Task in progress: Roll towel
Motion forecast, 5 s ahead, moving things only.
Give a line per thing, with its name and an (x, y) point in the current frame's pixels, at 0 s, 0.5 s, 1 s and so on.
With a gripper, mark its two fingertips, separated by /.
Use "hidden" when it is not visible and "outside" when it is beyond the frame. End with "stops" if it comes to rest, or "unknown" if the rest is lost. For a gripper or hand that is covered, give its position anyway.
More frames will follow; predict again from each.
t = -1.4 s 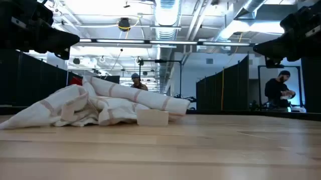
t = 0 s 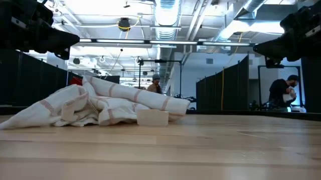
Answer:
white checked towel: (100, 106) (100, 106) (100, 106) (100, 106) (100, 106) (100, 106) (100, 106) (98, 98) (113, 88) (115, 87) (117, 89)
left gripper: (80, 39)/(78, 39) (80, 35)/(78, 36) (81, 32)/(79, 33) (87, 30)/(85, 31) (92, 48)/(97, 48) (75, 83)/(87, 81) (69, 99)/(76, 96) (88, 71)/(93, 69) (105, 41)/(110, 39) (109, 36)/(114, 35) (112, 43)/(116, 42)
right gripper: (253, 48)/(255, 50) (253, 48)/(255, 50) (253, 48)/(255, 50) (250, 50)/(253, 51) (248, 52)/(251, 54) (248, 53)/(250, 55) (248, 53)/(250, 55) (248, 53)/(250, 55) (239, 56)/(242, 58) (197, 72)/(202, 74) (169, 88)/(173, 89)

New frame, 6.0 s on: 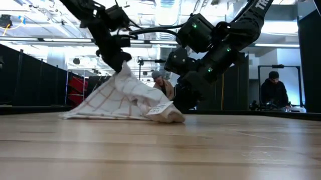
white checked towel: (125, 99) (133, 103) (139, 105) (142, 106) (145, 106) (146, 107) (145, 108) (157, 102) (166, 109) (160, 114) (155, 118)
left gripper: (119, 73)/(122, 71) (115, 74)/(118, 72) (113, 80)/(116, 79) (112, 95)/(116, 94) (111, 110)/(115, 108) (110, 116)/(115, 114) (110, 116)/(115, 114) (108, 116)/(113, 115) (103, 118)/(108, 116) (87, 120)/(96, 118) (88, 121)/(96, 118)
right gripper: (176, 111)/(172, 107) (180, 106)/(176, 102) (180, 101)/(176, 97) (174, 95)/(171, 92) (168, 89)/(166, 86) (161, 98)/(158, 95) (159, 103)/(156, 100) (176, 83)/(174, 81) (193, 89)/(191, 87) (194, 101)/(191, 99) (200, 80)/(197, 78)

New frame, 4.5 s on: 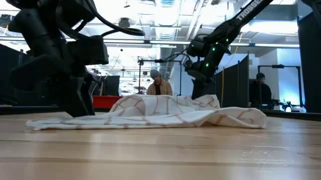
white checked towel: (160, 114) (155, 118) (154, 118) (159, 118) (160, 118) (161, 118) (170, 114) (166, 118) (171, 123) (172, 124) (180, 125)
left gripper: (87, 120)/(96, 118) (88, 121)/(96, 118) (113, 118)/(119, 113) (127, 117)/(134, 111) (137, 115)/(141, 108) (141, 110)/(144, 106) (148, 84)/(151, 82) (141, 85)/(145, 76) (139, 89)/(140, 87) (132, 107)/(135, 105) (130, 122)/(135, 120)
right gripper: (194, 101)/(191, 99) (200, 80)/(197, 78) (209, 97)/(205, 95) (210, 112)/(204, 110) (211, 116)/(204, 114) (218, 118)/(207, 115) (244, 123)/(228, 120) (266, 127)/(245, 123) (238, 123)/(226, 120) (224, 118)/(217, 115) (216, 116)/(213, 114)

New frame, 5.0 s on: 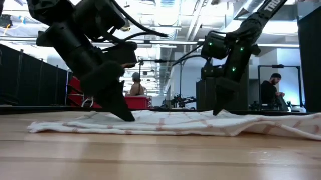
white checked towel: (180, 125) (164, 125) (157, 126) (163, 130) (165, 130) (164, 126) (164, 123) stops
left gripper: (130, 122)/(135, 120) (109, 119)/(114, 118) (104, 119)/(109, 116) (109, 123)/(115, 121) (107, 118)/(113, 115) (101, 107)/(107, 103) (94, 96)/(102, 90) (65, 103)/(79, 92) (19, 119)/(35, 109) (8, 131)/(25, 115) (20, 132)/(33, 117)
right gripper: (216, 116)/(213, 114) (230, 118)/(226, 115) (239, 119)/(233, 117) (235, 117)/(230, 116) (238, 116)/(231, 115) (244, 116)/(235, 113) (254, 107)/(243, 103) (302, 98)/(285, 92) (315, 121)/(303, 112) (311, 133)/(297, 120) (297, 135)/(283, 120)

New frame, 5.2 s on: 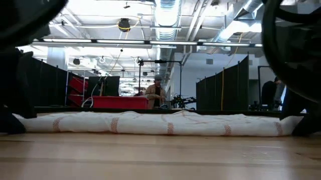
white checked towel: (165, 123) (164, 123) (162, 120) (162, 108) (163, 80) (166, 71) (166, 95) (167, 112) (169, 118) stops
left gripper: (25, 132)/(36, 118) (19, 129)/(22, 124) (8, 125)/(11, 122) outside (14, 46)/(21, 43) (51, 33)/(55, 30) (53, 72)/(58, 69) (56, 100)/(63, 98) (62, 96)/(69, 95) (68, 74)/(76, 75) (70, 79)/(77, 79)
right gripper: (293, 134)/(280, 120) (298, 135)/(300, 129) (316, 138)/(319, 132) outside outside (318, 26)/(313, 24) (310, 70)/(305, 67) (302, 106)/(296, 103) (303, 110)/(294, 106) (309, 96)/(296, 91) (314, 106)/(297, 102)

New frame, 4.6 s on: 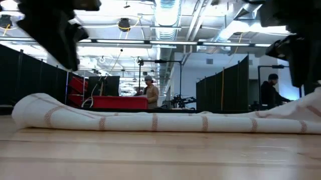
white checked towel: (170, 120) (170, 120) (170, 121) (170, 121) (169, 121) (165, 122) (164, 122) stops
left gripper: (69, 69)/(77, 71) (71, 81)/(78, 81) (72, 90)/(79, 89) (74, 90)/(80, 89) (61, 94)/(69, 92) (39, 113)/(51, 110) (41, 90)/(54, 89) (34, 89)/(54, 91) (27, 109)/(52, 109) (48, 125)/(58, 111) (28, 127)/(42, 112)
right gripper: (310, 93)/(296, 87) (314, 109)/(298, 105) (317, 119)/(299, 117) (313, 109)/(296, 103) (315, 114)/(302, 110) (320, 118)/(311, 114) (320, 101)/(318, 96) (320, 107)/(316, 100) (320, 127)/(309, 117) (320, 132)/(308, 120) (320, 132)/(308, 120)

